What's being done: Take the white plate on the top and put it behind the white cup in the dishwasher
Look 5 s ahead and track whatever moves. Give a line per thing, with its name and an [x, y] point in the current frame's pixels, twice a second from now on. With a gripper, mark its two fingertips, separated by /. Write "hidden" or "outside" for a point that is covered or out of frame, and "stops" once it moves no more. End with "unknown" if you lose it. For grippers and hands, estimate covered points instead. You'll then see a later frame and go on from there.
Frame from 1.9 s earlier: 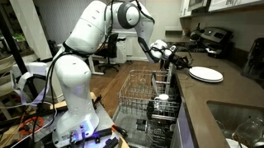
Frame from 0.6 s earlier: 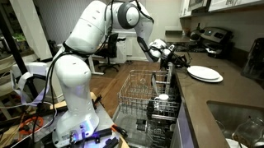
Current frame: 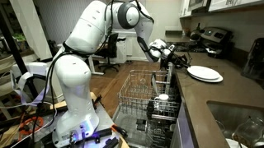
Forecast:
white plate: [204, 73] [204, 73] [204, 73] [204, 73] [204, 73] [204, 72] [203, 71] [200, 69] [197, 67] [194, 65] [192, 67]
gripper: [191, 66]/[189, 68] [192, 66]/[189, 69] [192, 66]/[190, 69] [193, 67]/[190, 70] [192, 68]/[191, 69] [192, 68]/[192, 69] [191, 68]/[190, 69] [188, 66]/[188, 67] [186, 63]/[186, 64] [184, 63]/[183, 64] [182, 65]/[181, 66]

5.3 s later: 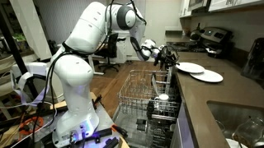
white plate: [190, 68] [188, 65] [186, 63] [183, 60] [181, 57] [177, 56] [170, 54] [162, 52] [157, 53] [156, 55] [155, 57]
gripper: [180, 65]/[179, 66] [177, 63]/[177, 64] [176, 61]/[175, 62] [172, 58]/[172, 58] [171, 56]/[171, 57] [168, 57]/[168, 57] [161, 54]/[161, 55] [153, 52]/[153, 53] [146, 51]/[146, 51] [146, 53]/[146, 54] [147, 54]/[146, 54]

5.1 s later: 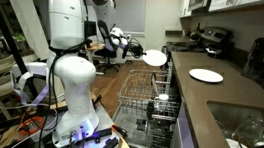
white plate: [155, 58] [152, 60] [149, 62] [146, 64] [145, 65] [141, 68] [137, 70] [136, 71] [135, 73] [134, 74] [131, 76]
gripper: [146, 54]/[146, 55] [144, 54]/[143, 54] [141, 53]/[140, 53] [140, 58]/[140, 59] [140, 59]/[139, 59] [136, 61]/[136, 61] [132, 63]/[131, 63] [132, 64]/[131, 64] [132, 64]/[131, 64] [131, 66]/[131, 66] [128, 68]/[127, 68]

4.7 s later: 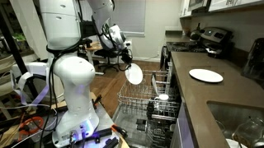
white plate: [134, 74] [129, 77] [129, 77] [129, 77] [129, 81] [129, 84] [130, 86] [131, 87] [131, 88] [132, 90] [133, 91]
gripper: [130, 66]/[130, 66] [127, 69]/[126, 68] [126, 69]/[126, 69] [126, 69]/[126, 69] [126, 73]/[125, 72] [125, 75]/[124, 74] [128, 77]/[127, 77] [129, 77]/[128, 77] [128, 78]/[128, 78] [131, 81]/[130, 81] [131, 81]/[131, 81]

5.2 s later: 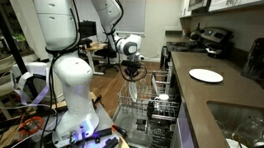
white plate: [133, 91] [132, 87] [132, 87] [131, 88] [132, 89] [132, 89] [135, 89] [138, 89] [140, 89] [142, 90] [142, 91]
gripper: [131, 81]/[131, 81] [130, 77]/[129, 77] [130, 77]/[130, 77] [130, 79]/[129, 78] [130, 79]/[129, 79] [131, 79]/[130, 79] [133, 79]/[133, 79] [136, 79]/[136, 79] [139, 80]/[138, 80] [140, 81]/[140, 80] [141, 82]/[141, 82]

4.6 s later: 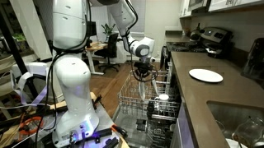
white plate: [142, 90] [142, 91] [143, 93] [143, 95] stops
gripper: [141, 81]/[140, 81] [141, 82]/[141, 82] [142, 83]/[141, 83] [142, 85]/[141, 84] [142, 86]/[141, 85] [142, 87]/[142, 87] [143, 87]/[142, 87] [144, 88]/[141, 87] [144, 88]/[140, 87] [143, 85]/[138, 84] [142, 81]/[136, 79]

